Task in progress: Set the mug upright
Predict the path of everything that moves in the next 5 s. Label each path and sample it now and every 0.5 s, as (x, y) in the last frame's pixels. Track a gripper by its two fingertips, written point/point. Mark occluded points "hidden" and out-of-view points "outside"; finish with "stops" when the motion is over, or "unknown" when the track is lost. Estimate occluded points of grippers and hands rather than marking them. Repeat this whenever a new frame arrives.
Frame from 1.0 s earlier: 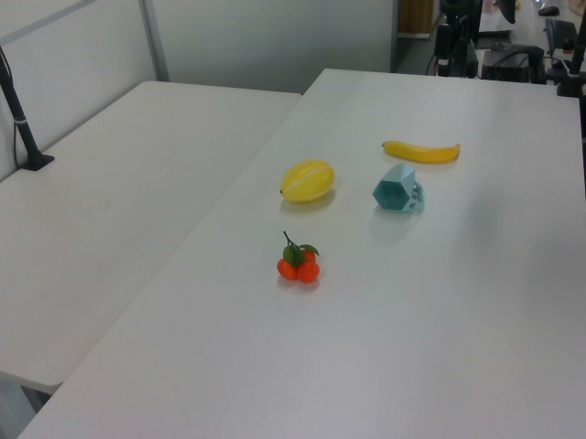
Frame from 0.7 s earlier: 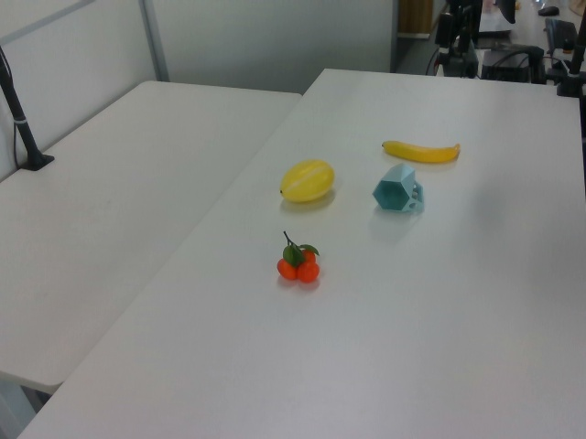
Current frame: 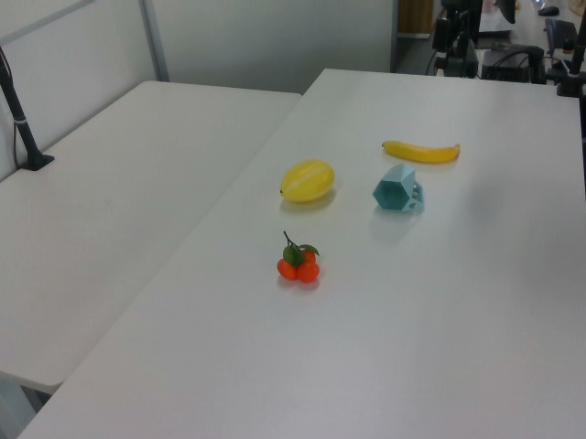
teal hexagonal mug: (398, 188) (398, 188) (398, 188) (398, 188) (398, 188) (399, 189) (400, 188) (401, 182) (405, 172) (403, 160) (399, 162)
gripper: (465, 59)/(447, 70) (462, 64)/(445, 75) (457, 72)/(441, 84) (443, 96)/(430, 111) (430, 124)/(422, 149) (422, 159)/(415, 187) (416, 166)/(410, 190) (411, 164)/(410, 168) (412, 161)/(411, 164) (417, 153)/(415, 155) (414, 156)/(411, 157)

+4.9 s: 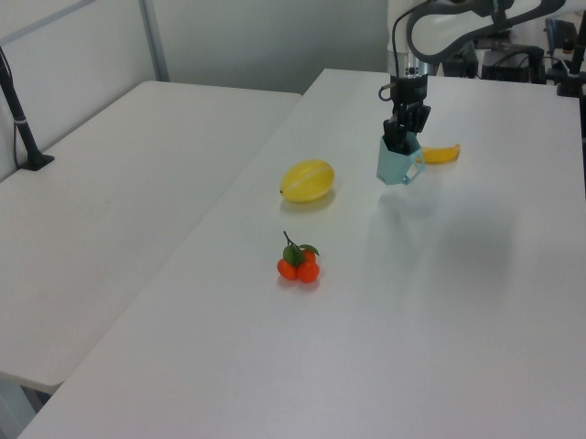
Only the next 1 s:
teal hexagonal mug: (399, 159) (397, 175) (396, 182)
gripper: (415, 154)/(412, 155) (414, 166)/(410, 168) (414, 169)/(406, 173)

